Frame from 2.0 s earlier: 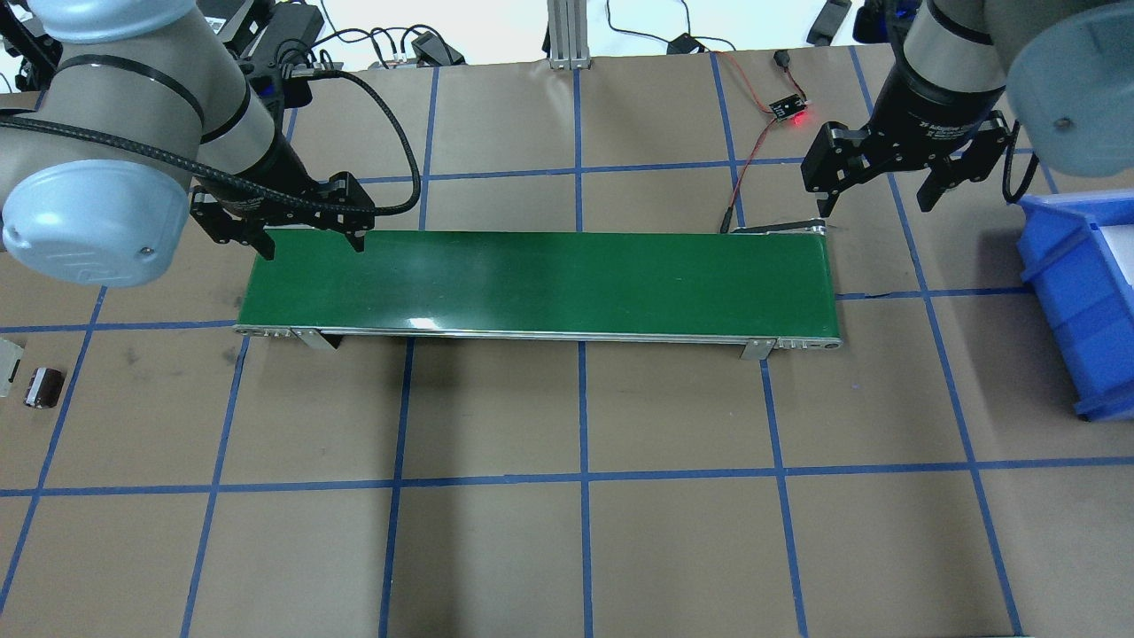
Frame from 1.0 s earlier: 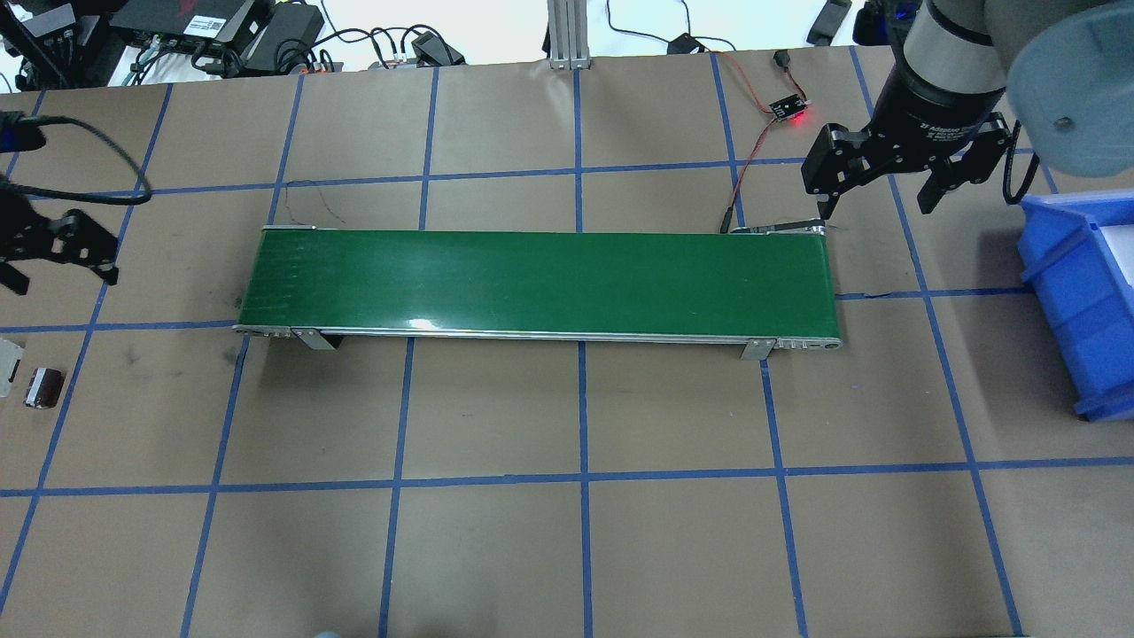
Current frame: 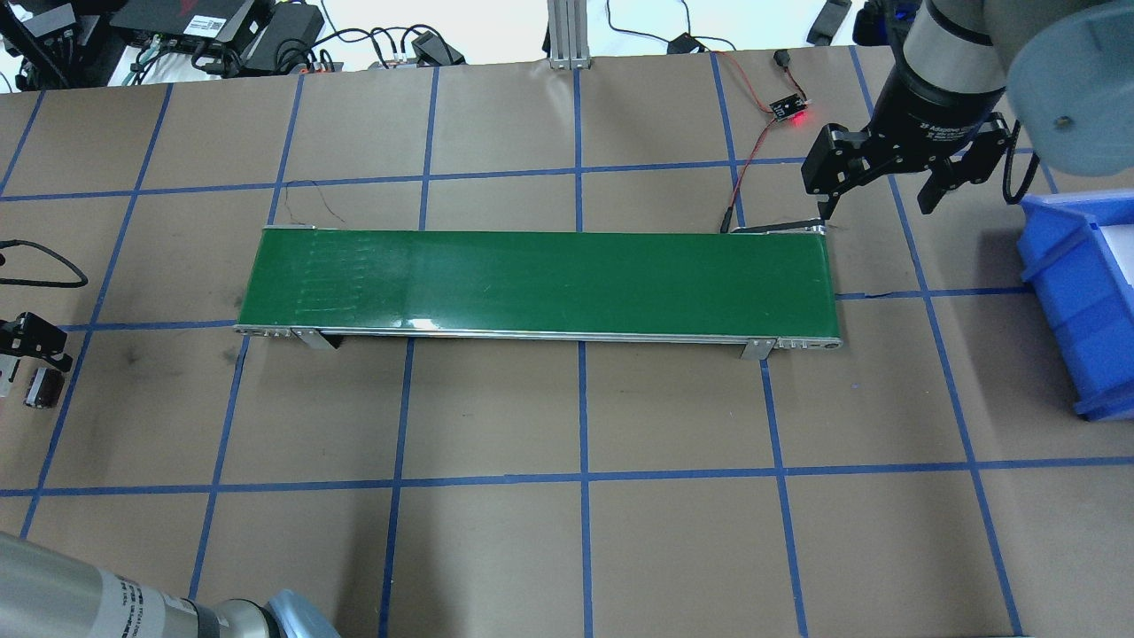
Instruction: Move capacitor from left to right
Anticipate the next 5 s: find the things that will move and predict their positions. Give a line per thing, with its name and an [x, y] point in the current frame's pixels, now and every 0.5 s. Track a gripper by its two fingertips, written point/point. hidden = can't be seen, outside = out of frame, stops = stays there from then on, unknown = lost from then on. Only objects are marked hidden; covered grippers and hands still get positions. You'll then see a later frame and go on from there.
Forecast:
small dark cylindrical capacitor: [44, 388] [44, 388] [44, 388] [43, 388] [42, 386] [99, 323] [155, 262] [222, 262] [263, 265] [292, 267] [330, 266]
robot's left gripper: [1, 381]/[66, 368] [14, 398]/[70, 387] [18, 406]/[59, 399] [18, 412]/[58, 405] [29, 411]/[53, 407] [41, 366]/[64, 364] [157, 276]/[180, 278] [236, 267]/[257, 269] [261, 285]/[282, 283] [252, 285]/[299, 284] [216, 275]/[289, 276]

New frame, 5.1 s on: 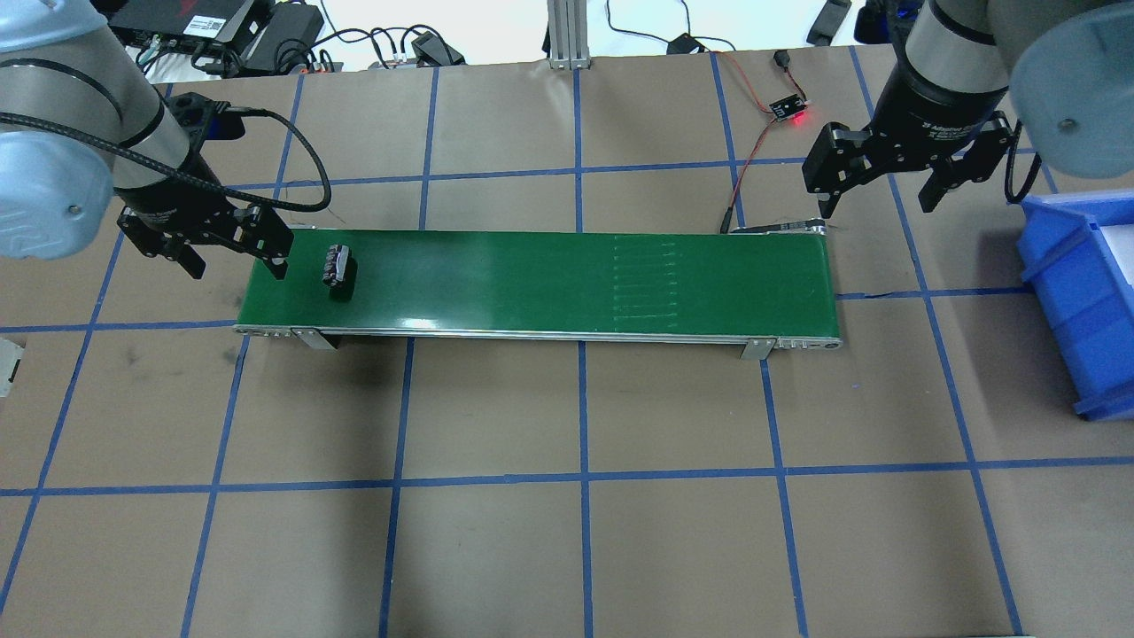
small dark cylindrical capacitor: [337, 266] [365, 266] [394, 268] [428, 268] [461, 268] [493, 268] [523, 269] [556, 269] [590, 269] [625, 270] [658, 271]
robot's left gripper: [207, 274]/[282, 274] [185, 280]/[266, 279] [183, 280]/[264, 279] [184, 281]/[265, 281] [185, 282]/[266, 281] [184, 281]/[265, 280] [183, 281]/[264, 280] [180, 289]/[261, 287] [180, 288]/[260, 286] [177, 286]/[258, 284] [171, 281]/[254, 279]
robot's right gripper: [828, 207]/[921, 201] [824, 208]/[917, 203] [803, 212]/[891, 209] [768, 222]/[845, 221] [741, 241]/[814, 240] [735, 246]/[807, 244] [733, 252]/[803, 251] [721, 266]/[788, 269] [717, 258]/[783, 265] [711, 260]/[774, 267] [700, 259]/[763, 266]

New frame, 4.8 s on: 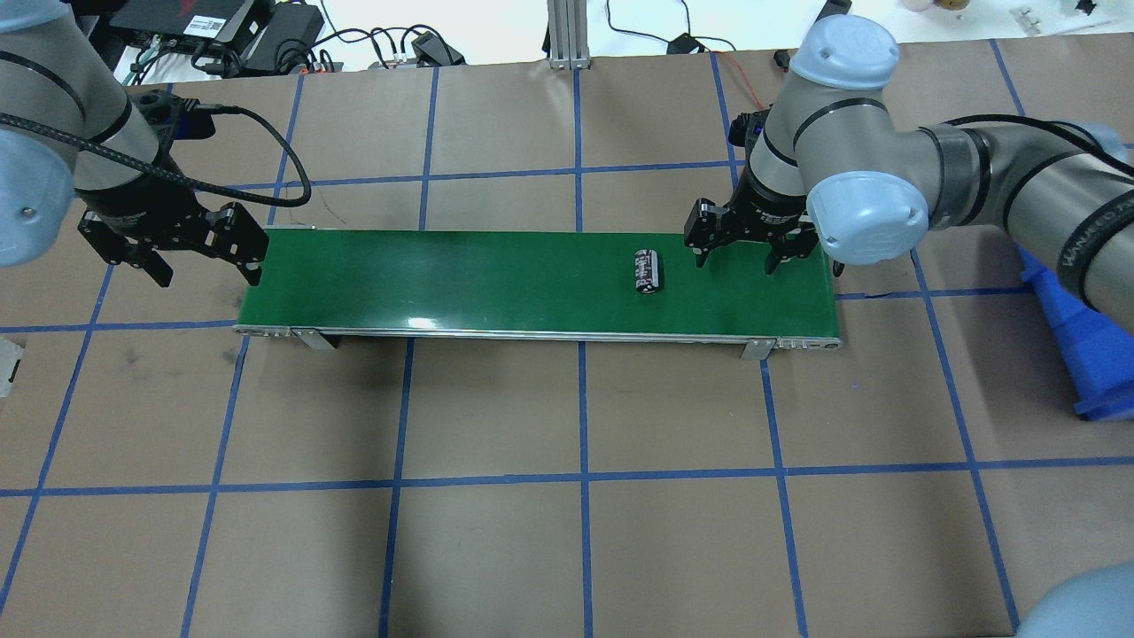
small dark cylindrical capacitor: [647, 271] [681, 271] [714, 272] [753, 266] [863, 222] hidden hidden hidden hidden hidden hidden
robot's right gripper: [703, 260]/[767, 267] [690, 259]/[753, 265] [691, 265]/[750, 269] [735, 285]/[760, 283] [826, 228]/[853, 225] [1051, 195]/[1082, 189] outside outside outside outside [956, 181]/[1051, 162]

